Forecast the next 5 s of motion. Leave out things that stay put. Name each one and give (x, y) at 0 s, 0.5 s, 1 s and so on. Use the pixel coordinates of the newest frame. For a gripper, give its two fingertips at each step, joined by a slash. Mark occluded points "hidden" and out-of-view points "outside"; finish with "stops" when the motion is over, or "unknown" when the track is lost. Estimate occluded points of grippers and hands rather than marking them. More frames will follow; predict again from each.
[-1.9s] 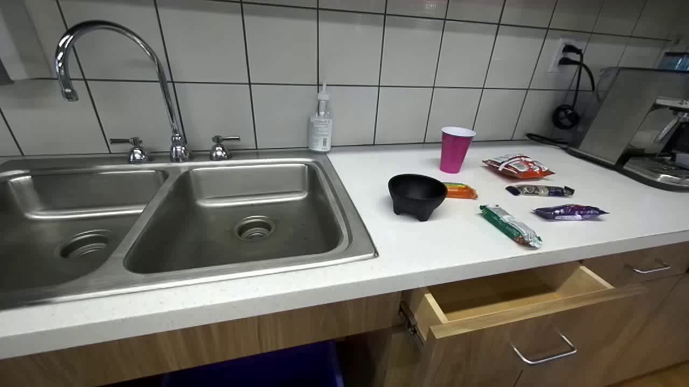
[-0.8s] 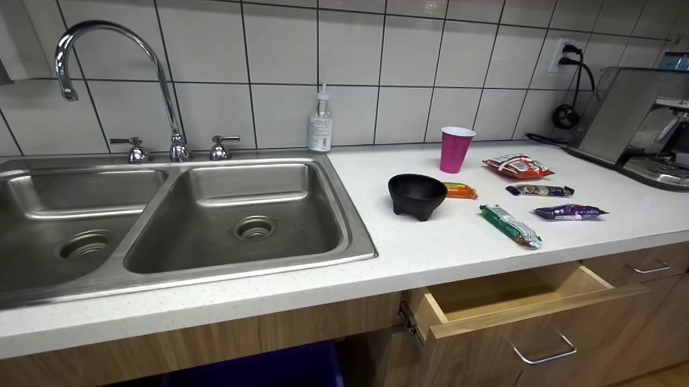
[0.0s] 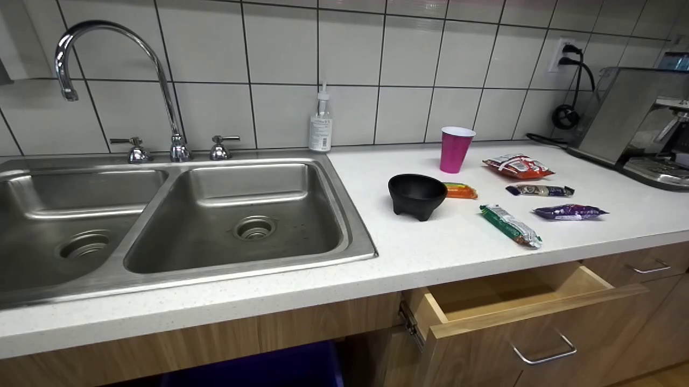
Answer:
gripper: outside outside outside/(656, 176) (655, 189)/(616, 194) (631, 211)/(591, 216) (616, 234)/(577, 241) (601, 257)/(564, 266) (589, 275)/(551, 285) (577, 287)/(540, 297) (565, 289)/(527, 297) (563, 293)/(525, 301)

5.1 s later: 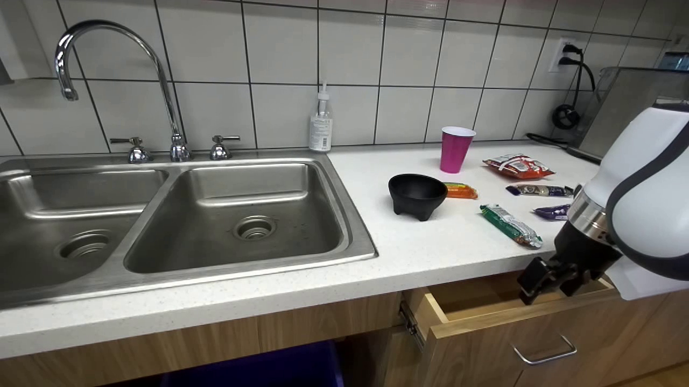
wooden drawer: (517, 317) (520, 321) (524, 324) (526, 324) (527, 325) (529, 326) (530, 326) (531, 327) stops
gripper: (563, 293)/(525, 301) (570, 299)/(531, 309) (580, 311)/(540, 321) (580, 313)/(541, 324) (583, 320)/(544, 331) (586, 327)/(546, 339) (586, 331)/(548, 344) (586, 330)/(549, 345) (589, 334)/(552, 349) (591, 337)/(554, 352) (594, 341)/(557, 356)

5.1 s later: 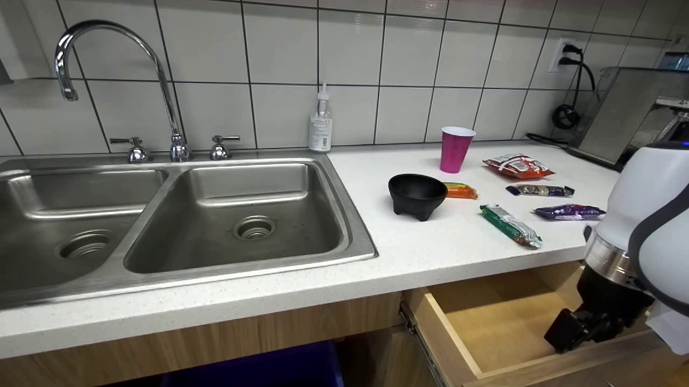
gripper: (597, 345)/(560, 361) (604, 355)/(567, 371) (604, 359)/(567, 376) (590, 349)/(554, 366) (573, 316)/(536, 330) (561, 285)/(523, 295) (571, 254)/(531, 262) (629, 218)/(586, 221) (686, 200)/(644, 202) (687, 200)/(646, 201) (670, 199)/(628, 201)

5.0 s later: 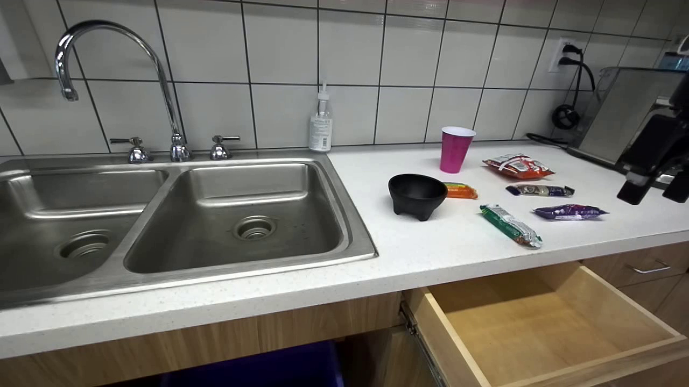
green granola bar: (510, 226) (510, 226) (510, 226) (510, 226) (510, 226) (510, 226) (510, 226) (510, 226) (510, 226) (511, 225) (528, 227)
gripper: (670, 199)/(628, 201) (634, 194)/(594, 196) (593, 190)/(553, 192) (560, 191)/(521, 194) (539, 196)/(503, 199) (525, 203)/(490, 207) (516, 211)/(483, 216) (513, 213)/(480, 219) (503, 219)/(485, 222) (500, 218)/(485, 220) (514, 217)/(499, 220)

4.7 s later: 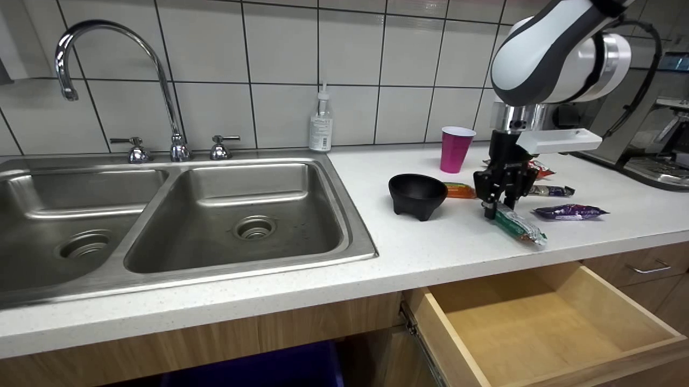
green granola bar: (515, 224) (540, 231) (561, 250) (573, 273) (577, 289) (546, 332) (529, 345) (523, 346) stops
gripper: (504, 216)/(489, 219) (526, 223)/(509, 225) (546, 239)/(527, 240) (563, 259)/(539, 256) (574, 275)/(547, 269) (592, 285)/(549, 271) (608, 289)/(546, 266) (604, 280)/(542, 257) (601, 265)/(540, 244) (594, 244)/(535, 227) (580, 213)/(526, 200)

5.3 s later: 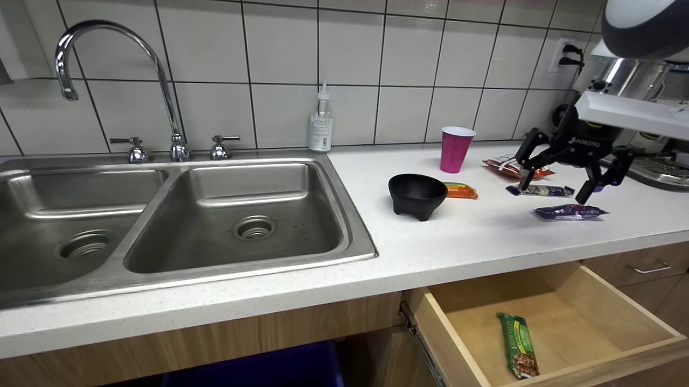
purple snack bar: (570, 212) (570, 212) (570, 212) (570, 212) (570, 212) (570, 212) (569, 212) (566, 211) (566, 213) (571, 221) (576, 230)
gripper: (576, 202)/(523, 189) (571, 193)/(522, 181) (569, 191)/(523, 178) (577, 199)/(532, 185) (585, 212)/(540, 197) (589, 219)/(544, 203) (591, 220)/(546, 204) (575, 219)/(555, 212) (570, 215)/(561, 211) (569, 212)/(560, 208) (574, 226)/(564, 222)

